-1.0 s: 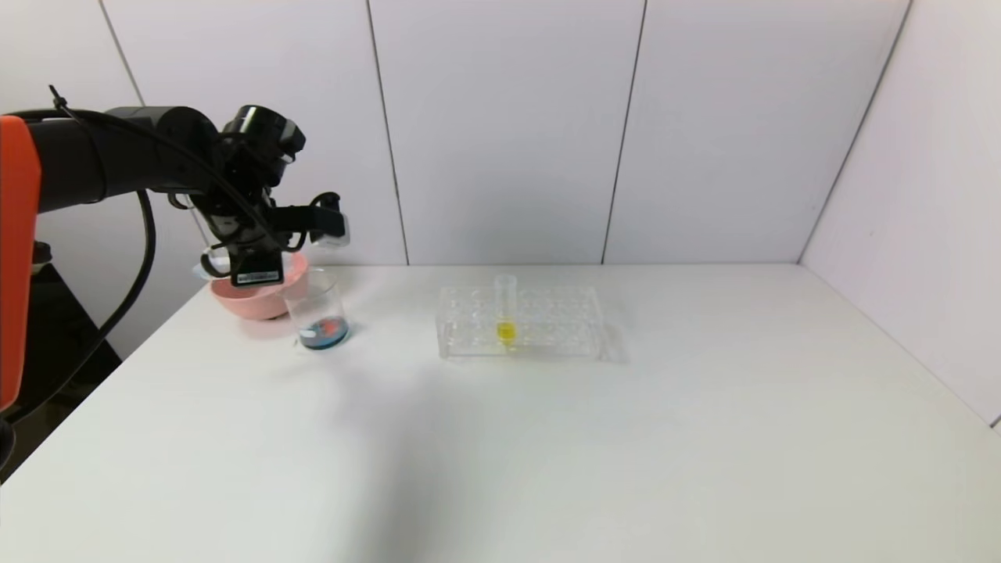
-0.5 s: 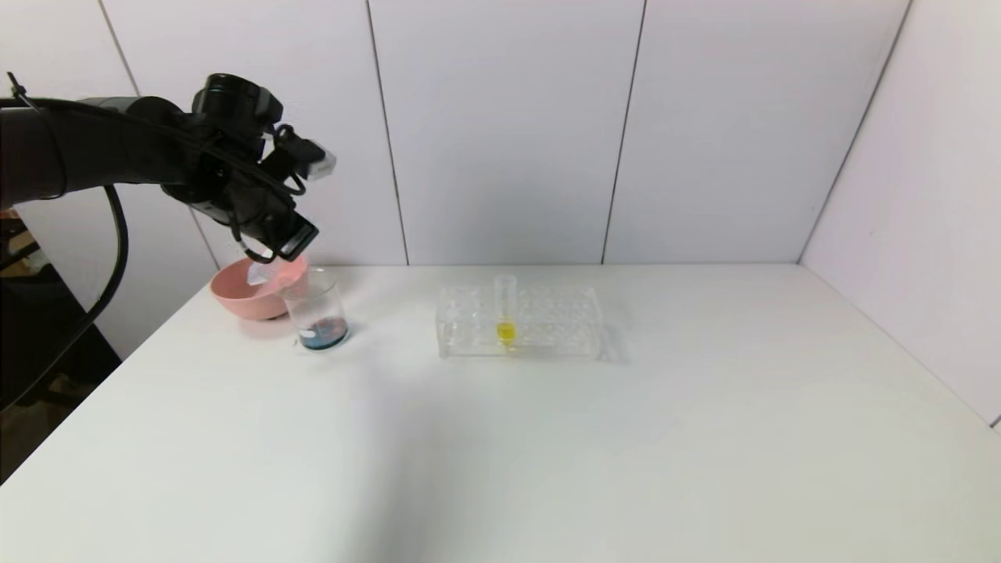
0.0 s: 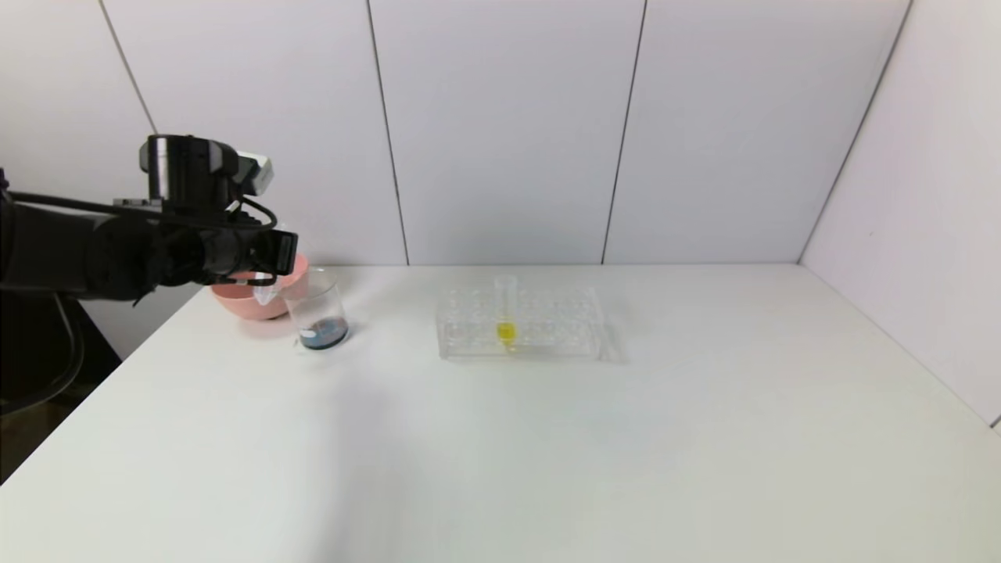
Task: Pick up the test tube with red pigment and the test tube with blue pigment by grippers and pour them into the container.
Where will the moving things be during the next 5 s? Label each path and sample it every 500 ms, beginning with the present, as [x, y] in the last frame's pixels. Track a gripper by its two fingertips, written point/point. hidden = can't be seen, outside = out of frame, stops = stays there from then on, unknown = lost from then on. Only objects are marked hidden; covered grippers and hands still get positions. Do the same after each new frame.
clear test tube: [260, 260] [191, 287] [189, 273] [223, 249] [238, 257] [245, 267] [258, 277] stops
robot's left gripper: [268, 241]/[284, 244] [187, 269]/[207, 267] [178, 249]/[197, 246] [213, 222]/[229, 220] [228, 228]/[243, 225] [214, 232]/[257, 225] [221, 224]/[288, 216] [259, 220]/[328, 219] [124, 205]/[225, 212] outside outside

